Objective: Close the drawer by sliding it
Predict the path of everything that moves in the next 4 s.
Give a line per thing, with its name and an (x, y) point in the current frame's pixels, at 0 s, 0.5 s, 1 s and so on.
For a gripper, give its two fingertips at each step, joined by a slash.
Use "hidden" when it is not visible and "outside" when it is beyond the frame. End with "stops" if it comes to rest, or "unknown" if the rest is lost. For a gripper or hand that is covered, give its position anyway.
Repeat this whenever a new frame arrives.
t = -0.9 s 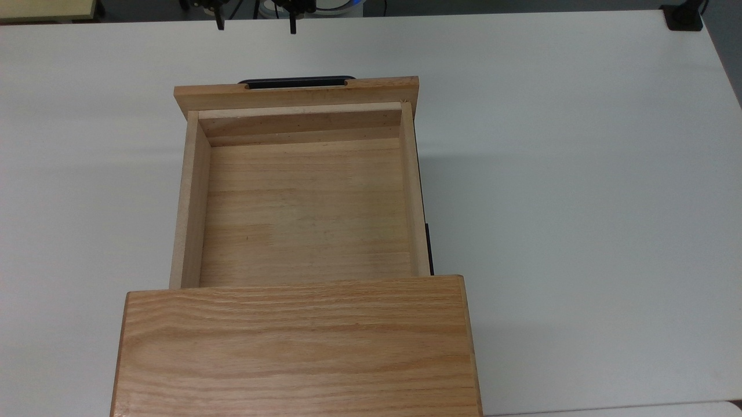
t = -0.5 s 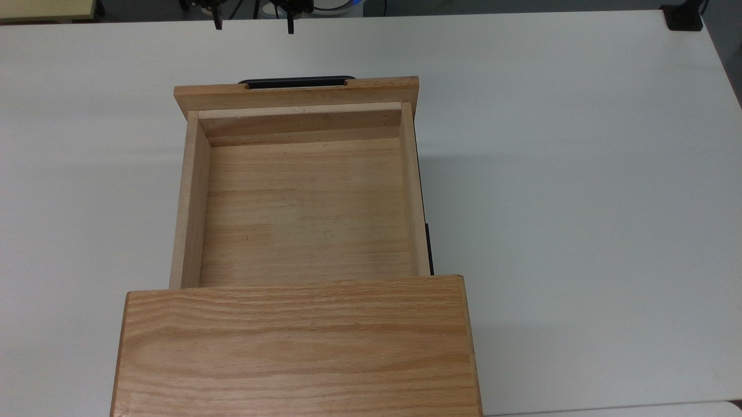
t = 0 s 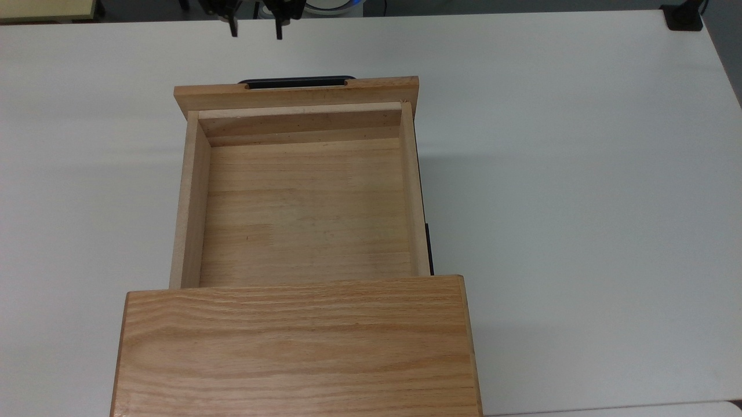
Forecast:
wooden drawer with black handle: (301, 192) (301, 193) (301, 203) (301, 244) (299, 309) (299, 359) (299, 386) (299, 392) (299, 393)
gripper: (239, 32)/(279, 34) (264, 44)/(275, 45) (301, 85)/(306, 85) (310, 130)/(311, 130) (314, 192)/(314, 192) (325, 244)/(326, 244) (333, 277)/(333, 277) (333, 282)/(334, 282) (313, 201)/(326, 203)

